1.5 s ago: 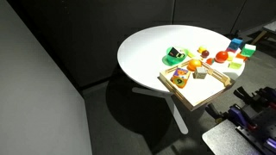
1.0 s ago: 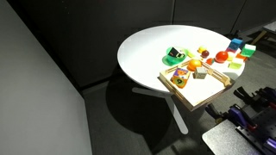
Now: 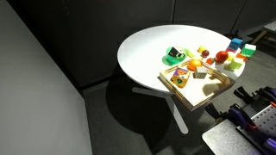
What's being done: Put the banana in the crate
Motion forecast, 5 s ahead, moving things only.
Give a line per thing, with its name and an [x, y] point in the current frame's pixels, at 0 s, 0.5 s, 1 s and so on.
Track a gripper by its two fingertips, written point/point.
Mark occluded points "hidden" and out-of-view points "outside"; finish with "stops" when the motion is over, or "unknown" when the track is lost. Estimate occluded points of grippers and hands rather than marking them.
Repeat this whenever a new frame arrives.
gripper: outside [274, 11]/[260, 13] [264, 15]/[248, 20] [255, 17]/[240, 21] [255, 17]/[240, 22] [250, 20]/[236, 25] [236, 25]/[223, 29] [225, 31]/[213, 35] [218, 36]/[206, 39] [213, 43]/[201, 45] [208, 45]/[197, 48]

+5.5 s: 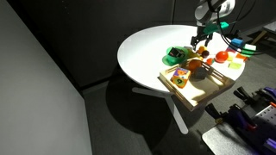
yellow banana: [194, 56] [194, 56] [194, 56] [194, 56] [194, 56] [194, 55] [195, 52] [197, 48] [197, 48] [200, 48] [199, 50]
gripper: [205, 46]/[195, 50] [204, 47]/[194, 50] [204, 47]/[194, 51] [200, 48]/[190, 51] [196, 50]/[186, 53] [193, 52]/[188, 54] [193, 50]/[189, 51] [193, 46]/[189, 47] [192, 46]/[188, 48] [196, 45]/[191, 48] [194, 48]/[190, 50]

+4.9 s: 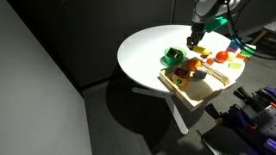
yellow banana: [199, 50] [198, 52] [196, 55] [194, 59] [193, 62] [197, 64] [201, 67] [203, 69] [196, 79] [192, 84] [192, 85]
gripper: [195, 48]/[191, 50] [194, 49]/[190, 52] [193, 50]/[190, 52] [189, 56]/[185, 58] [189, 59]/[184, 61] [191, 60]/[186, 62] [196, 65]/[190, 67] [197, 65]/[192, 68] [198, 64]/[190, 70] [200, 61]/[189, 67] [205, 58]/[192, 63]

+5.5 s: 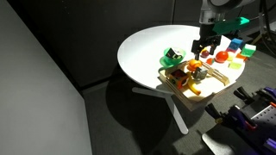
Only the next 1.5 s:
gripper: [211, 55]/[198, 60] [218, 53]/[203, 58] [224, 52]/[208, 57] [227, 50]/[210, 56]

